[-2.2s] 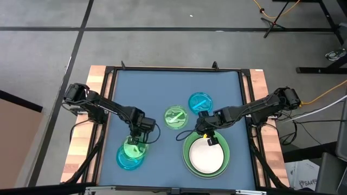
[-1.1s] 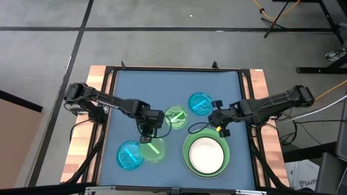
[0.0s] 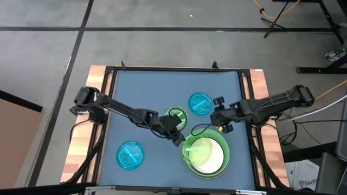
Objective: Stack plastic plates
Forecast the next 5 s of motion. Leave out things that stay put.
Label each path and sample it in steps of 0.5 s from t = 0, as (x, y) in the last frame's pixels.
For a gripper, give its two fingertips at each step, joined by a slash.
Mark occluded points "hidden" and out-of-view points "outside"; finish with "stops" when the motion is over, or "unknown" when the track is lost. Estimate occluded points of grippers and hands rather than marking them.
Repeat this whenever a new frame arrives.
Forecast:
translucent green plate: (196, 150) (199, 151) (201, 151) (204, 152) (204, 152) (203, 152) (203, 152) (206, 154) stops
robot's left gripper: (185, 140)/(185, 140) (188, 145)/(188, 145) (196, 148)/(196, 148) (193, 149)/(193, 149) (192, 148)/(192, 148) (191, 146)/(192, 146) (191, 146)/(192, 147) (192, 148)/(193, 149) (192, 145)/(194, 147) (189, 140)/(191, 143) (175, 125)/(176, 128)
robot's right gripper: (214, 116)/(213, 113) (217, 115)/(215, 111) (216, 113)/(215, 109) (216, 113)/(215, 109) (216, 113)/(215, 109) (216, 113)/(215, 109) (216, 113)/(215, 109) (216, 113)/(215, 109) (216, 113)/(215, 109) (215, 113)/(214, 109) (212, 107)/(212, 103)

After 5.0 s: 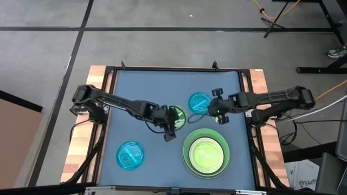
robot's right gripper: (212, 107)/(212, 103) (211, 95)/(211, 91) (214, 88)/(215, 85) (209, 89)/(210, 86) (207, 92)/(208, 89) (206, 93)/(206, 90) (204, 95)/(204, 92) stops

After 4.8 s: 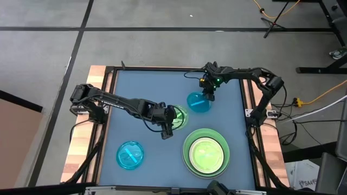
translucent blue plate: (199, 102) (198, 104) (200, 105) (201, 105) (202, 104) (205, 103) (209, 107) (210, 121) (211, 139) (211, 148) (209, 156)
robot's right gripper: (203, 96)/(203, 93) (202, 96)/(202, 94) (202, 96)/(202, 95) (202, 95)/(202, 95) (202, 92)/(202, 92) (206, 90)/(206, 90) (211, 94)/(211, 94) (209, 107)/(209, 107) (207, 124)/(207, 124) (207, 135)/(207, 135) (203, 142)/(203, 142)

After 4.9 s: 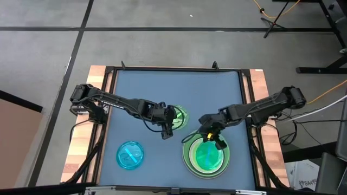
robot's left gripper: (173, 121)/(173, 125) (173, 121)/(173, 125) (173, 121)/(173, 125) (173, 121)/(173, 125) (173, 121)/(173, 125) (173, 121)/(173, 125) (173, 121)/(174, 124) (177, 112)/(178, 115) (176, 103)/(178, 106) (171, 92)/(173, 94) (165, 95)/(167, 97)
robot's right gripper: (204, 142)/(204, 142) (203, 143)/(203, 143) (203, 143)/(203, 143) (203, 143)/(203, 143) (204, 144)/(202, 141) (205, 145)/(203, 142) (208, 139)/(206, 136) (215, 126)/(214, 122) (225, 113)/(224, 109) (228, 109)/(227, 104) (227, 109)/(227, 104)

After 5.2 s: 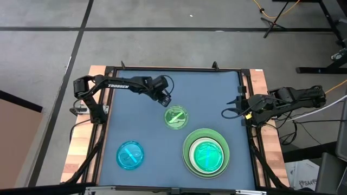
translucent green plate: (176, 117) (176, 117) (176, 117) (176, 117) (176, 117) (176, 119) (176, 120) (178, 125) (184, 124) (192, 124) (198, 130)
robot's left gripper: (163, 99)/(165, 100) (165, 106)/(167, 108) (164, 111)/(166, 113) (164, 112)/(166, 113) (164, 114)/(166, 115) (165, 115)/(166, 115) (166, 115)/(166, 115) (168, 117)/(168, 117) (175, 116)/(175, 116) (182, 115)/(182, 115) (190, 122)/(190, 122)

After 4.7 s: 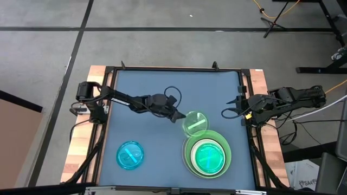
translucent green plate: (196, 124) (200, 134) (204, 144) (208, 154) (210, 157) (209, 154) (208, 154) (209, 158) stops
robot's left gripper: (185, 117)/(185, 117) (193, 126)/(193, 126) (192, 132)/(192, 132) (199, 143)/(199, 143) (199, 146)/(199, 146) (197, 144)/(197, 144) (199, 144)/(199, 144) (199, 141)/(200, 143) (199, 133)/(200, 136) (183, 125)/(184, 128) (164, 121)/(164, 124)

